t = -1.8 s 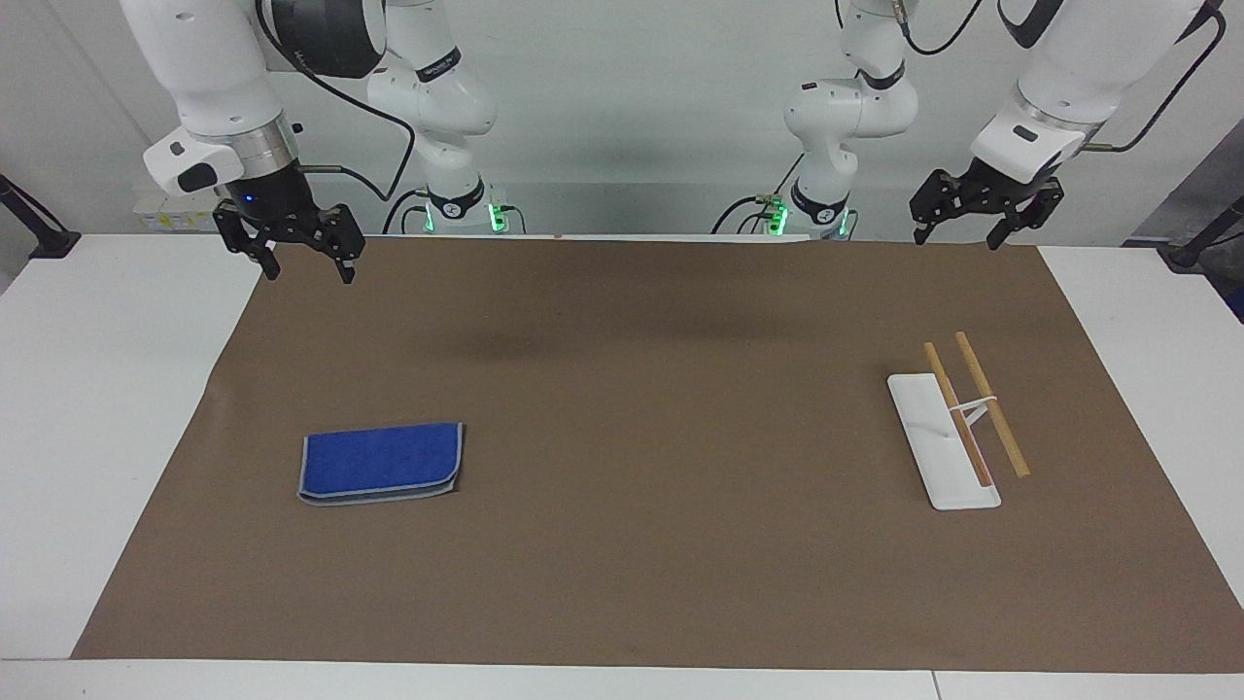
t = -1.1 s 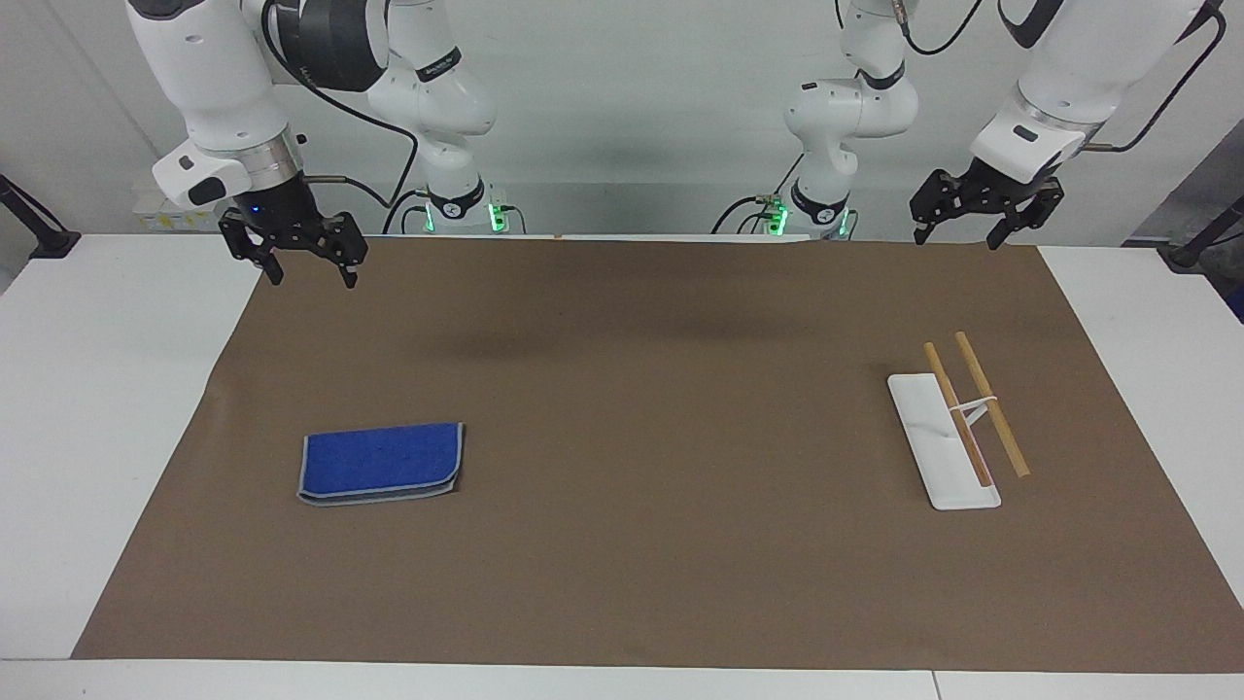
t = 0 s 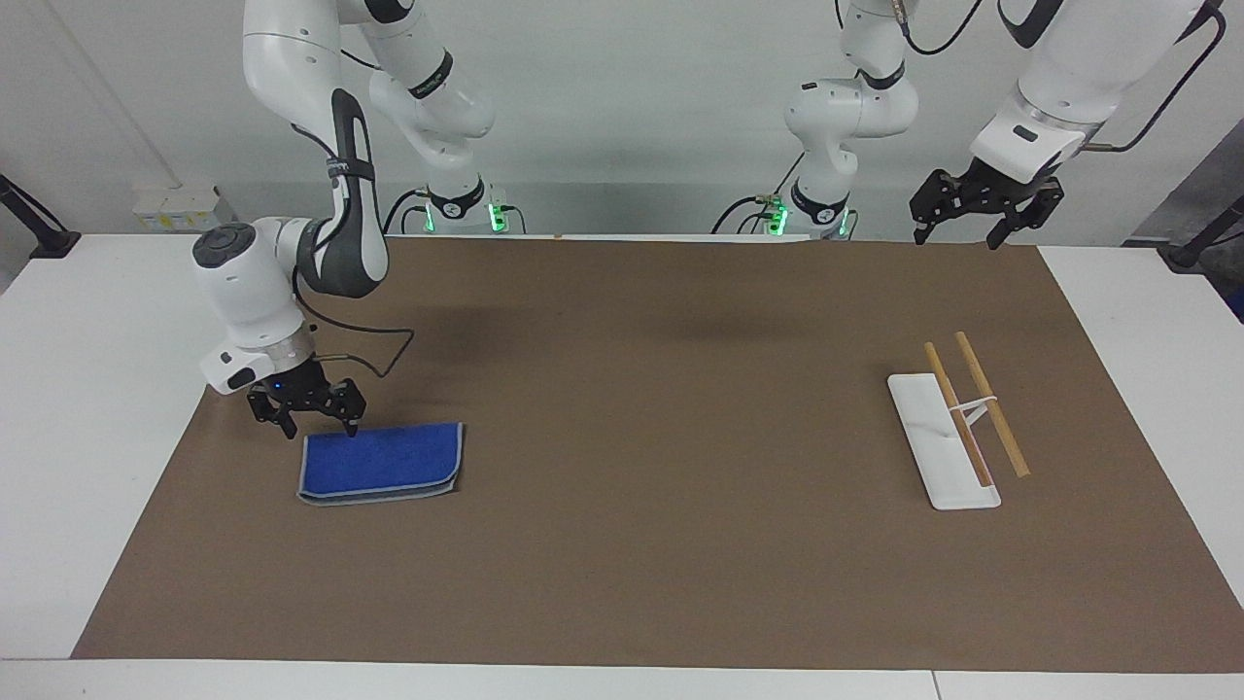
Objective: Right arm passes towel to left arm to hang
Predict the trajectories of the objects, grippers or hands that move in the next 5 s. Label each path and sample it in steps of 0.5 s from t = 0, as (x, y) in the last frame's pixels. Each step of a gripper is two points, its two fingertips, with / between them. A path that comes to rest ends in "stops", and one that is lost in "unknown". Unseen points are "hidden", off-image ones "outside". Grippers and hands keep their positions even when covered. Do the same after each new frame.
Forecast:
blue towel: (381, 463) (381, 463) (374, 463) (365, 458) (378, 418) (509, 319) (616, 281) (631, 277) (629, 282) (638, 279) (647, 281)
robot's left gripper: (922, 241)/(989, 245) (922, 241)/(989, 245) (922, 241)/(989, 245) (922, 241)/(989, 245) (922, 241)/(989, 245) (922, 241)/(989, 245) (922, 241)/(989, 245) (917, 241)/(984, 245) (862, 258)/(916, 248) (807, 270)/(828, 244) (748, 309)/(749, 265)
robot's right gripper: (294, 435)/(351, 434) (294, 447)/(348, 447) (293, 451)/(346, 452) (310, 451)/(326, 451) (311, 396)/(314, 396) (498, 280)/(501, 281) (617, 230)/(619, 232) (618, 239)/(619, 241) (617, 240)/(619, 241) (623, 237)/(624, 239) (637, 239)/(639, 240)

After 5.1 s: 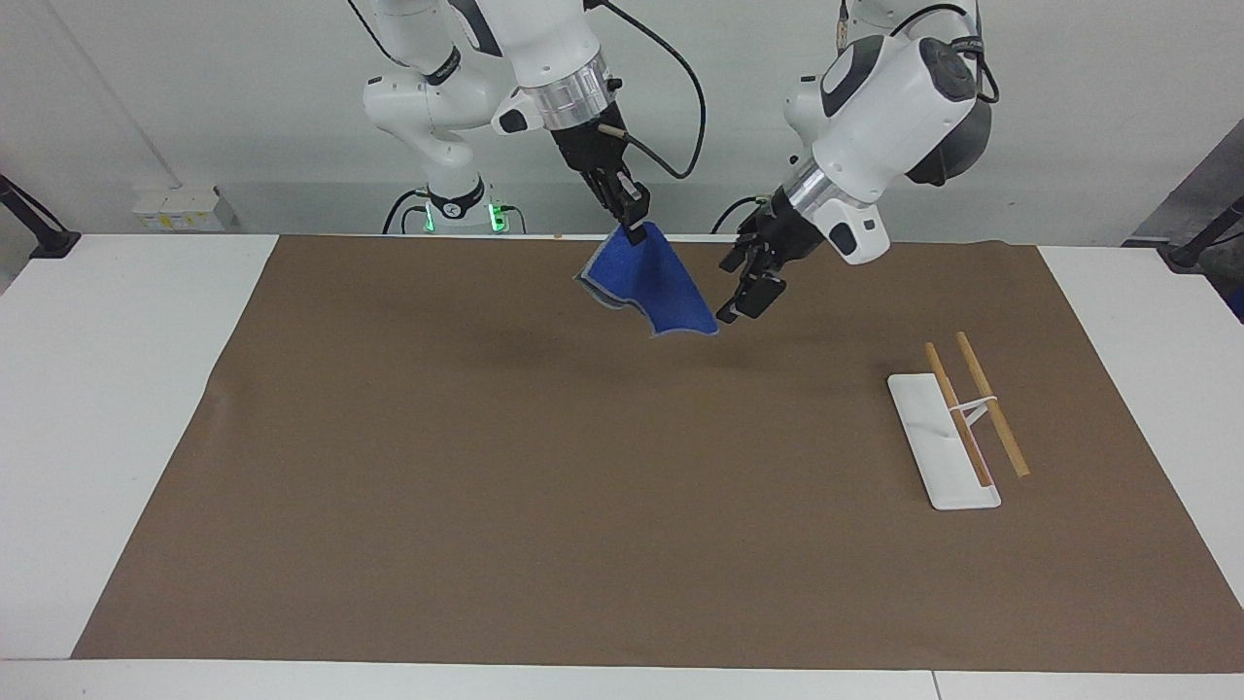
blue towel: (649, 282) (646, 287) (643, 288) (662, 293) (698, 310) (759, 343) (835, 366) (918, 378) (991, 388) (1003, 390) (993, 389)
robot's left gripper: (724, 319)/(725, 272) (670, 310)/(671, 262) (658, 310)/(656, 279) (667, 298)/(667, 297) (707, 301)/(707, 299) (762, 333)/(762, 332) (825, 361)/(825, 360) (920, 370)/(920, 369) (991, 382)/(990, 381) stops
robot's right gripper: (637, 240)/(639, 242) (635, 247)/(637, 249) (634, 248)/(636, 250) (634, 248)/(636, 250) (630, 248)/(641, 256) (569, 256)/(622, 264) (452, 309)/(519, 291) (353, 309)/(423, 282) (268, 246)/(347, 234) (285, 225)/(357, 226) (296, 251)/(368, 249)

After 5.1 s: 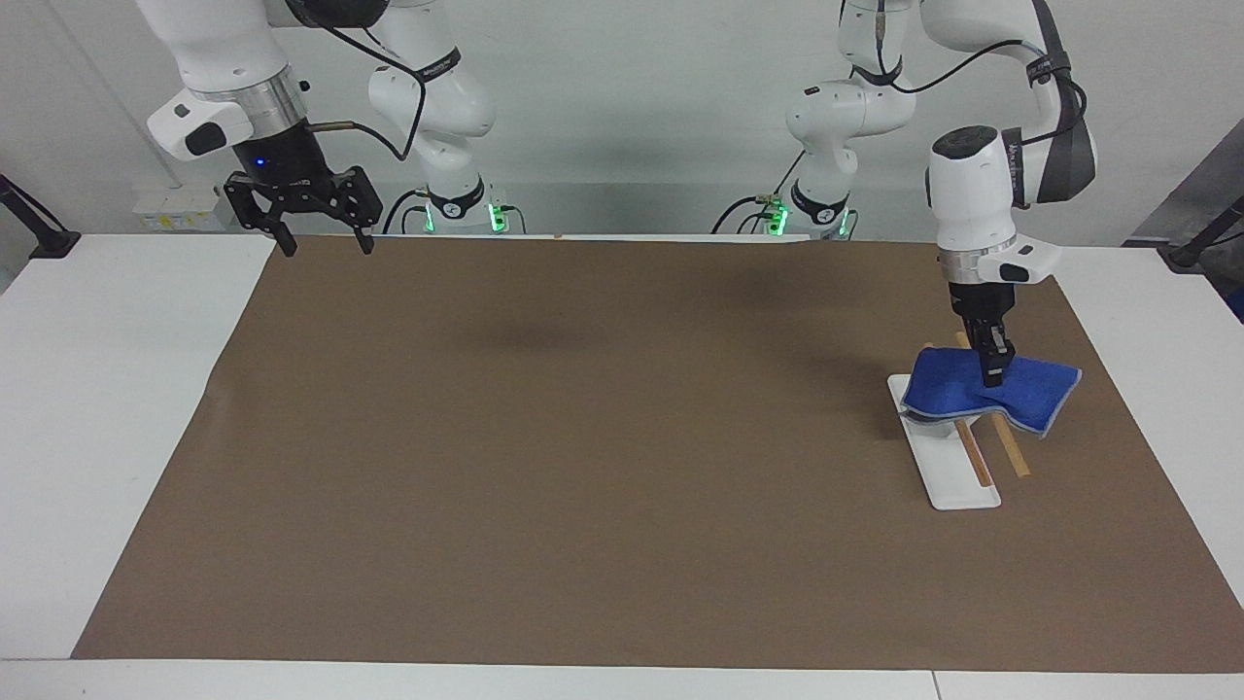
blue towel: (991, 389) (983, 388) (979, 387) (972, 388) (947, 391) stops
robot's left gripper: (993, 386)/(992, 385) (1003, 390)/(986, 371) (1009, 390)/(986, 364) (1038, 381)/(1006, 351) (1085, 368)/(1042, 339) (1064, 363)/(1033, 325) (996, 357)/(1012, 317) (931, 333)/(985, 317) (934, 273)/(1000, 273) (941, 260)/(1006, 261) (955, 254)/(1021, 256)

